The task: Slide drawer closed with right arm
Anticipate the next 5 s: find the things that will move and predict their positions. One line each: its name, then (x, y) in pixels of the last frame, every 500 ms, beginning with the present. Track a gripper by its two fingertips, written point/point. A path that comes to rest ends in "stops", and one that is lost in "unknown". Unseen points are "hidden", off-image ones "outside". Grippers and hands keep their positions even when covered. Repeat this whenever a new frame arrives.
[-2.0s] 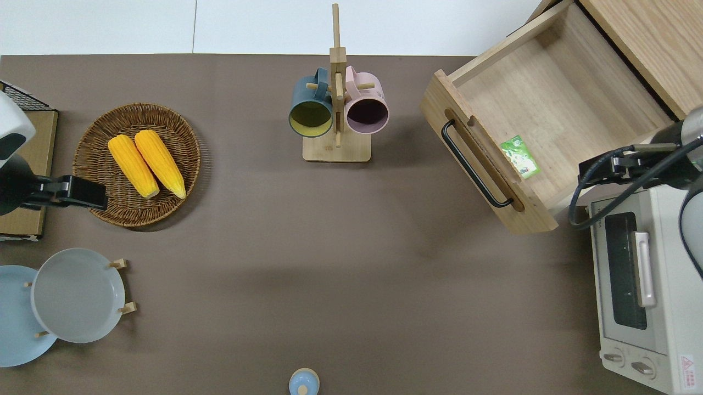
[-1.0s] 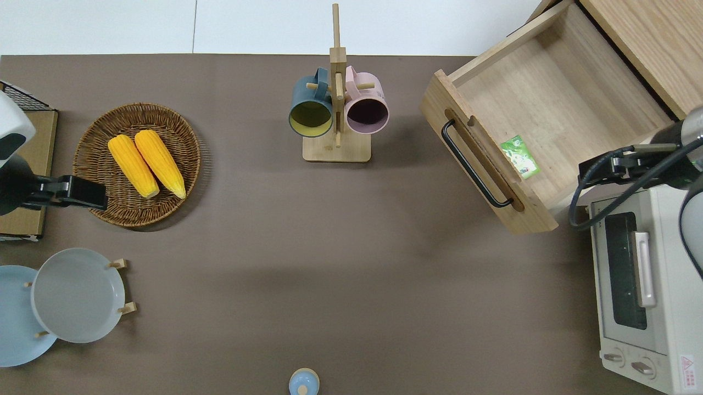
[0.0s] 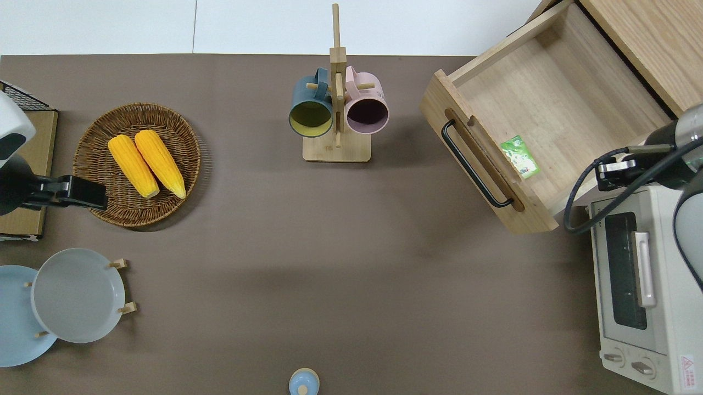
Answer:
wooden drawer with black handle: (548, 115) (548, 115) (548, 115) (548, 115) (548, 115) (548, 115) (548, 115) (548, 115) (557, 109) (572, 99) (597, 83)
right gripper: (602, 171)/(602, 182) (604, 171)/(604, 182) (544, 183)/(544, 194) (499, 189)/(500, 200) (456, 185)/(460, 193) (452, 178)/(457, 186) (470, 162)/(474, 169) (479, 156)/(484, 162) (493, 146)/(498, 153) (511, 136)/(515, 142) (539, 119)/(543, 126)

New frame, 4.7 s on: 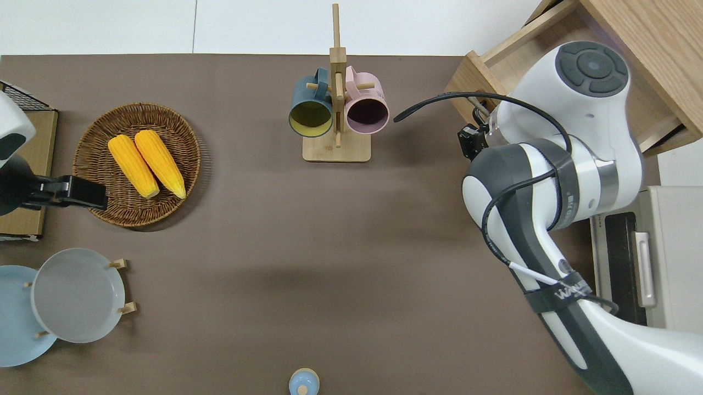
wooden drawer with black handle: (580, 94) (612, 73) (633, 59) (654, 45) (667, 37) stops
right gripper: (520, 131)/(524, 137) (556, 109)/(560, 115) (580, 95)/(584, 102) (601, 82)/(606, 89) (614, 75)/(618, 81) (613, 75)/(617, 81) (608, 77)/(612, 83) (571, 101)/(575, 108) (562, 122)/(566, 129) (560, 140)/(564, 149) (557, 154)/(560, 163)

